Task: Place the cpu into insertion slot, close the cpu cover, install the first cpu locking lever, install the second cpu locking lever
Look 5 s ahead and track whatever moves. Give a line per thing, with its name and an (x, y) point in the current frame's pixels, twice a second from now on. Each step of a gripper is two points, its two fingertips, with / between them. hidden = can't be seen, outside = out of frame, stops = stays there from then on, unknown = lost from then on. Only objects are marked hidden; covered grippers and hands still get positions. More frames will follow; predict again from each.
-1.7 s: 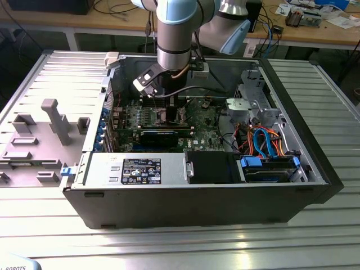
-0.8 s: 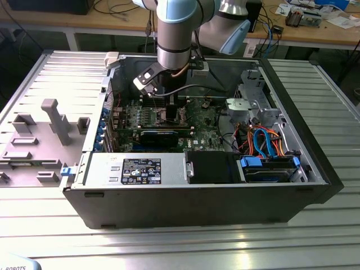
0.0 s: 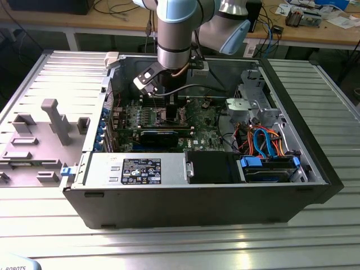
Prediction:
gripper: (170, 122)/(170, 109) (170, 120)/(170, 106) (170, 118)/(170, 107) (170, 114)/(170, 113) stops

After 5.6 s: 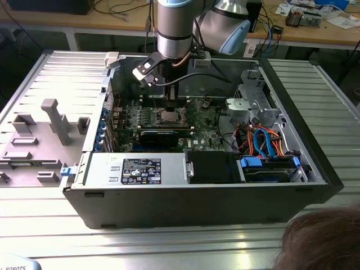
gripper: (170, 111)/(170, 111) (170, 110)/(170, 110) (170, 109)/(170, 109) (170, 109)/(170, 109) (170, 108)/(170, 108) (170, 107)/(170, 107) (170, 107)/(170, 106) (170, 106)/(170, 106) (171, 106)/(171, 106) (172, 103)/(172, 103) (172, 99)/(172, 99)

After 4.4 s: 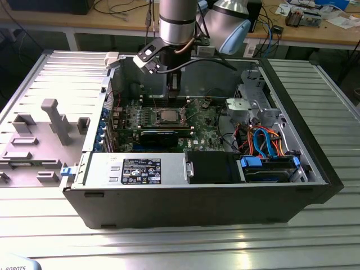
gripper: (172, 103)/(172, 103) (172, 100)/(172, 99) (172, 96)/(172, 96) (172, 93)/(172, 93) (172, 93)/(172, 93) (173, 93)/(173, 93) (173, 93)/(173, 93) (173, 93)/(173, 93) (175, 93)/(175, 93) (177, 94)/(177, 93) (178, 94)/(178, 93)

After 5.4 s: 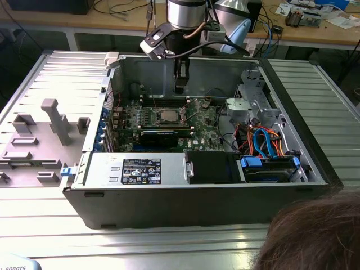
gripper: (178, 94)/(178, 93) (179, 94)/(179, 94) (180, 94)/(180, 94) (181, 94)/(181, 94) (181, 94)/(181, 94) (181, 94)/(181, 94) (182, 94)/(182, 94) (183, 94)/(183, 94) (183, 94)/(183, 94) stops

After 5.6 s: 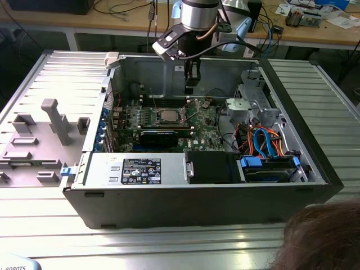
gripper: (188, 94)/(188, 94) (189, 94)/(189, 94) (191, 95)/(191, 94) (193, 95)/(193, 95) (195, 96)/(195, 95) (197, 96)/(197, 96) (199, 96)/(199, 96) (200, 96)/(200, 96) (205, 97)/(205, 97) stops

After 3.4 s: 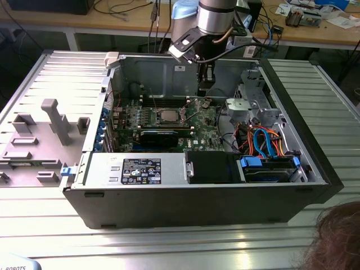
gripper: (200, 96)/(200, 96) (205, 97)/(205, 97) (206, 97)/(206, 97) (206, 97)/(206, 97) (207, 97)/(207, 97) (208, 98)/(208, 97) (209, 98)/(209, 98) stops

